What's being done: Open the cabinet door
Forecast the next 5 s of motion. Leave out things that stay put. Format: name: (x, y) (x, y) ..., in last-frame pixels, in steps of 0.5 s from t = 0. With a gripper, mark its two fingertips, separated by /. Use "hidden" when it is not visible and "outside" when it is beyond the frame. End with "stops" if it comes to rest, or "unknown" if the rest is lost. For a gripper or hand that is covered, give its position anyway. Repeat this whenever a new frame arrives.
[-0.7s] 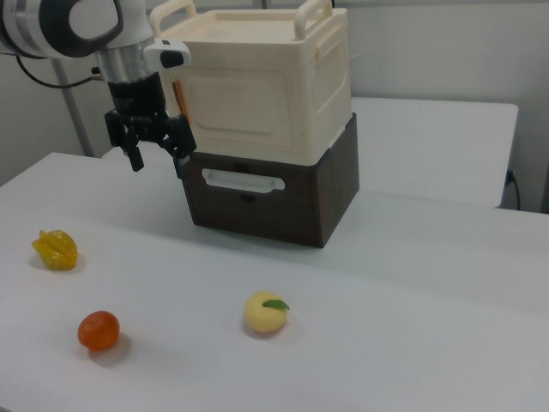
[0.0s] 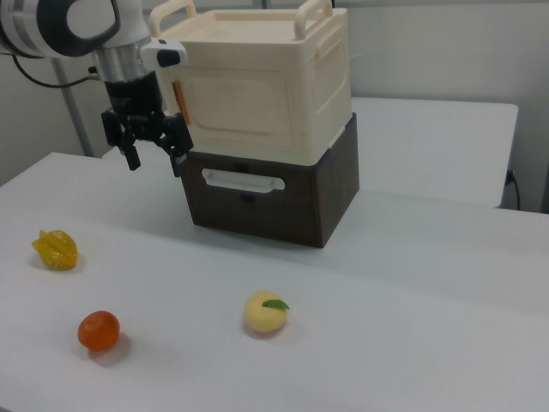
cream cabinet door with orange handle: (233, 106) (233, 106) (233, 106) (233, 106) (233, 106) (232, 107) (230, 109) (227, 111) (225, 115) (222, 121) (221, 126)
black robot gripper: (135, 168)/(178, 175) (146, 134)/(186, 139) (157, 107)/(193, 109) (163, 106)/(198, 106) (171, 107)/(190, 108) (172, 111)/(184, 111) (168, 115)/(179, 116) (164, 119)/(174, 120) (153, 109)/(170, 110) (139, 91)/(166, 92) (127, 80)/(162, 82)

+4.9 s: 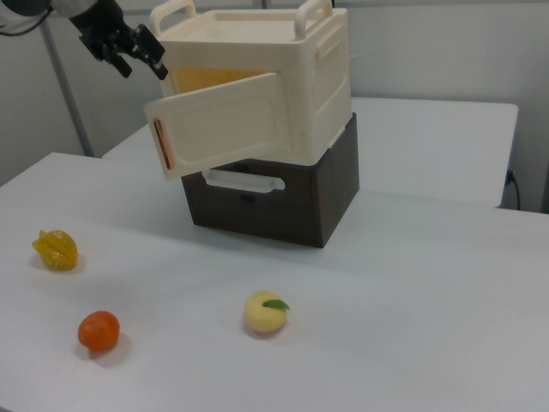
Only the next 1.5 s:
cream cabinet door with orange handle: (220, 125) (228, 131) (236, 136) (244, 142)
black robot gripper: (127, 76)/(162, 77) (126, 99)/(163, 101) (125, 123)/(164, 126) (124, 146)/(166, 148)

